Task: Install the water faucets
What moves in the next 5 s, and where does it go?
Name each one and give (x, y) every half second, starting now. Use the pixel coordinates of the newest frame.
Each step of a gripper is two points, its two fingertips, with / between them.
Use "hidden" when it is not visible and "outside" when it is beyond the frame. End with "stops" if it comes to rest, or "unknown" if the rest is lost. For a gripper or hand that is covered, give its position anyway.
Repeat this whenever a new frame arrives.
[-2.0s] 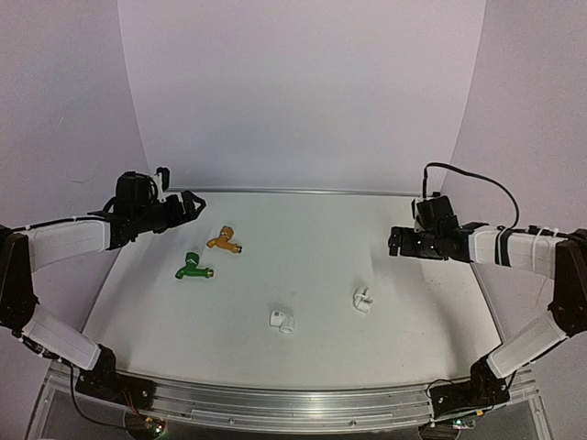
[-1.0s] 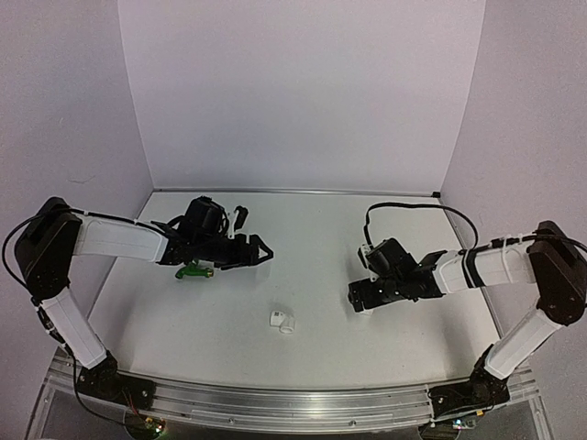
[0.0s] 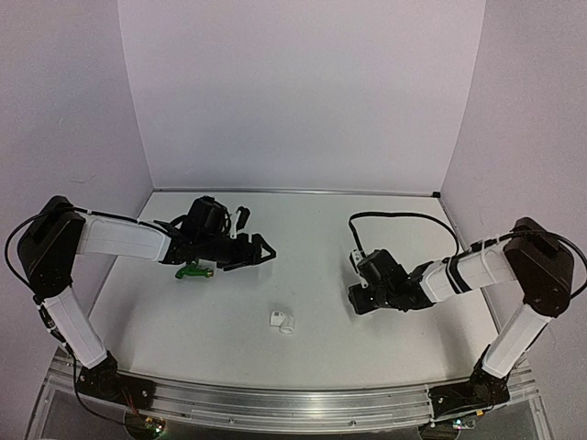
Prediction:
white pipe elbow fitting: hidden (322, 273) hidden hidden (304, 242) (324, 242) (328, 233) (330, 238) (332, 243) (333, 249) (333, 252)
left gripper: (276, 254)/(274, 258) (298, 253)/(285, 264) (316, 261)/(305, 277) (318, 265)/(312, 274) (305, 236)/(301, 242) (323, 236)/(320, 243) (326, 228)/(323, 234) (296, 234)/(286, 240) (252, 241)/(234, 247) (209, 248)/(182, 254) (195, 255)/(168, 260)
right gripper: (349, 295)/(359, 314) (324, 272)/(321, 290) (307, 261)/(302, 274) (305, 259)/(303, 279) (331, 245)/(313, 275) (328, 226)/(318, 256) (327, 222)/(320, 246) (330, 226)/(322, 251) (333, 233)/(325, 256) (336, 239)/(328, 261) (338, 242)/(329, 265)

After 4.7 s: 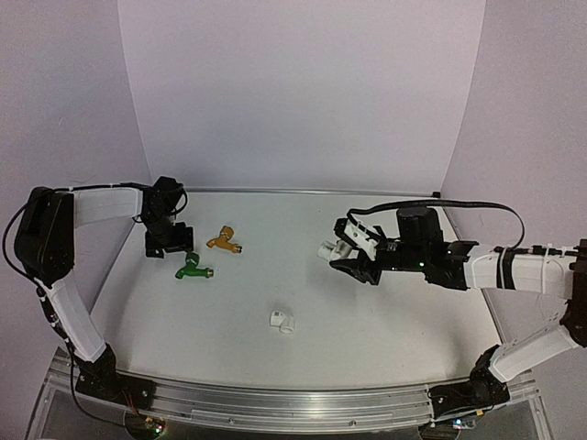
green faucet: (194, 269) (194, 269) (213, 251) (245, 222) (266, 209) (279, 206) (285, 206) (282, 209) (279, 211) (277, 209) (276, 206)
white pipe elbow fitting: (334, 251) (333, 252) (332, 243) (331, 228) (327, 220) (320, 218) (314, 211) (312, 215) (310, 219) (309, 216) (307, 213)
left gripper: (189, 251)/(158, 258) (199, 259)/(177, 262) (221, 244)/(204, 245) (249, 214)/(236, 216) (269, 200)/(257, 203) (282, 197)/(271, 200) (289, 198)/(278, 201) (287, 202)/(276, 203) (285, 204)/(274, 205) (282, 203)/(273, 204) (280, 202)/(271, 203)
right gripper: (338, 242)/(329, 264) (338, 243)/(329, 265) (336, 234)/(329, 256) (335, 219)/(329, 239) (331, 211)/(325, 231) (326, 209)/(320, 228) (320, 202)/(315, 221) (317, 206)/(312, 225) (314, 210)/(309, 229) (313, 208)/(306, 227) (309, 206)/(302, 225)

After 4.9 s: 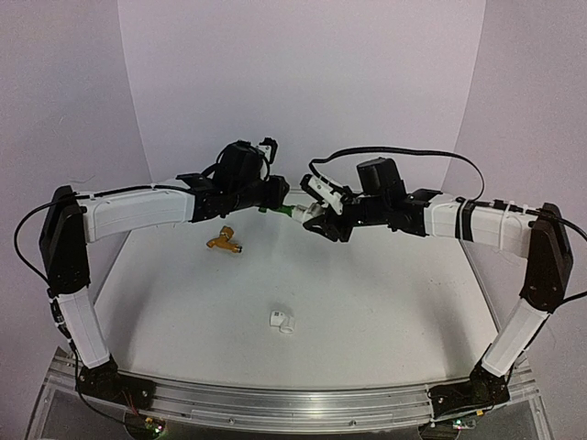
green faucet: (276, 207) (276, 204) (276, 198) (276, 189) (274, 177) (276, 174) (276, 177) (273, 185) (280, 203) (287, 208) (294, 199)
white pipe elbow fitting: (307, 214) (306, 211) (305, 206) (305, 195) (305, 182) (308, 177) (310, 178) (314, 186) (328, 203) (330, 210) (328, 203)
left gripper: (281, 203)/(271, 203) (279, 199)/(271, 202) (278, 192)/(271, 197) (276, 180)/(271, 187) (273, 168)/(269, 176) (274, 168)/(270, 176) (271, 173)/(267, 180) (265, 181)/(262, 187) (274, 193)/(270, 198) (285, 196)/(279, 202) (295, 189)/(287, 194)
right gripper: (310, 206)/(303, 225) (307, 206)/(300, 221) (305, 203)/(298, 215) (303, 193)/(298, 202) (302, 179)/(298, 185) (301, 173)/(305, 188) (304, 175)/(306, 188) (309, 184)/(307, 191) (330, 199)/(324, 213) (334, 202)/(329, 221) (329, 195)/(327, 213)

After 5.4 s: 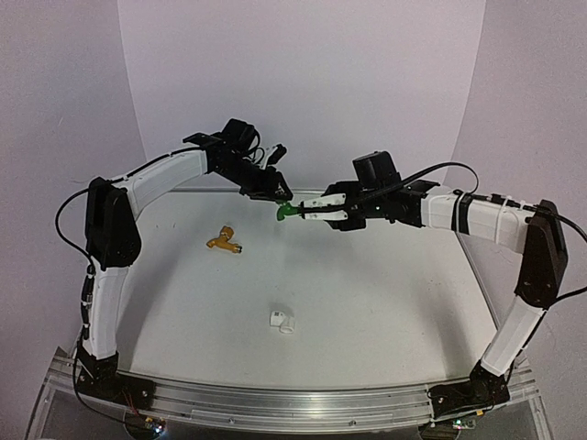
green faucet: (288, 209) (285, 214) (282, 220) (278, 223) (275, 227) (276, 227) (275, 216) (274, 210) (275, 205) (275, 200) (274, 198)
white pipe elbow fitting: hidden hidden hidden hidden hidden hidden (302, 219) (300, 214) (301, 210) (303, 205) (303, 201)
left gripper: (292, 197)/(282, 202) (289, 203)/(279, 207) (287, 209)/(277, 212) (283, 212)/(272, 215) (281, 216)/(270, 220) (283, 216)/(272, 219) (280, 204)/(270, 208) (278, 198)/(269, 203) (278, 193)/(270, 199) (279, 188)/(272, 193) (276, 188)/(269, 194)
right gripper: (318, 202)/(323, 219) (315, 205)/(319, 223) (311, 208)/(315, 227) (306, 210)/(311, 230) (304, 216)/(308, 236) (305, 216)/(306, 239) (305, 211)/(300, 230) (303, 207)/(296, 224) (302, 204)/(295, 218) (301, 202)/(294, 212) (298, 199)/(295, 206)

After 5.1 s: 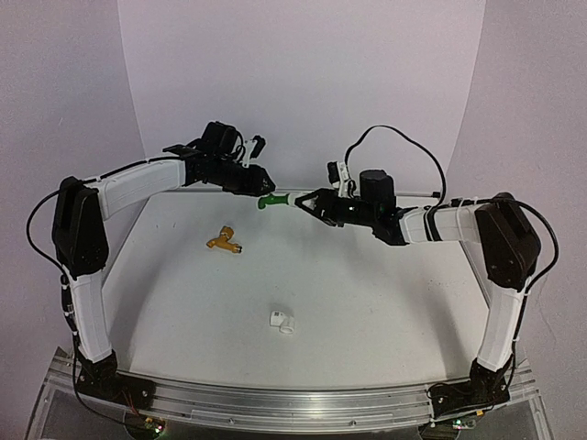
green faucet: (273, 198) (273, 203) (265, 239) (258, 270) (255, 285) (255, 286) (254, 289) (253, 280) (257, 235) (259, 214) (258, 212)
white pipe elbow fitting: (304, 201) (309, 200) (320, 222) (327, 235) (329, 238) (328, 240) (328, 240) (327, 236) (314, 227) (304, 220) (298, 215)
left gripper: (275, 188)/(269, 194) (273, 193)/(266, 199) (265, 228)/(254, 232) (263, 258)/(245, 262) (266, 273)/(237, 275) (263, 279)/(236, 279) (261, 284)/(241, 285) (259, 274)/(245, 275) (262, 228)/(249, 230) (265, 207)/(251, 210) (264, 205)/(250, 207)
right gripper: (297, 198)/(295, 204) (304, 197)/(307, 209) (320, 218)/(316, 231) (331, 231)/(322, 245) (332, 233)/(323, 248) (332, 235)/(323, 250) (331, 235)/(322, 250) (330, 231)/(321, 247) (318, 216)/(311, 239) (306, 206)/(302, 231) (299, 202)/(296, 227)

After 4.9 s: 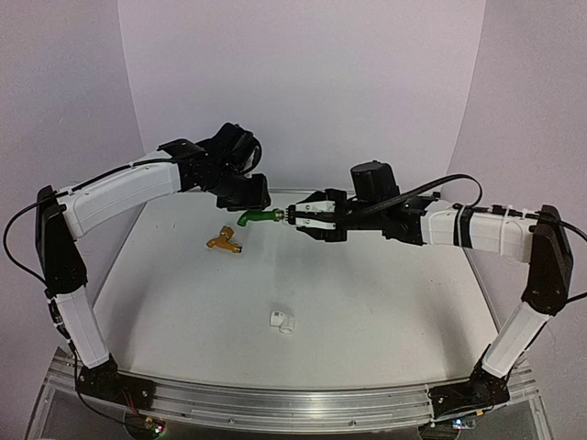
green faucet: (259, 214) (255, 205) (251, 200) (248, 201) (247, 201) (245, 200) (243, 199) (241, 197) (241, 194) (242, 192) (242, 187)
white pipe elbow fitting: (299, 216) (294, 208) (290, 202) (284, 201) (279, 202) (277, 202) (275, 202) (272, 199) (272, 197) (273, 195) (272, 190)
left gripper: (265, 206)/(251, 209) (261, 198)/(247, 200) (256, 193)/(243, 195) (254, 193)/(240, 195) (255, 194)/(241, 195) (252, 194)/(239, 195) (250, 195)/(236, 195) (247, 193)/(235, 193) (246, 190)/(236, 191) (244, 187)/(236, 190) (244, 181)/(238, 186)
right gripper: (299, 203)/(296, 228) (297, 196)/(293, 220) (294, 190)/(289, 214) (288, 189)/(283, 212) (285, 190)/(279, 213) (283, 191)/(276, 214) (280, 192)/(274, 215) (277, 191)/(268, 211) (277, 190)/(268, 208) (277, 189)/(268, 205) (278, 184)/(269, 198)

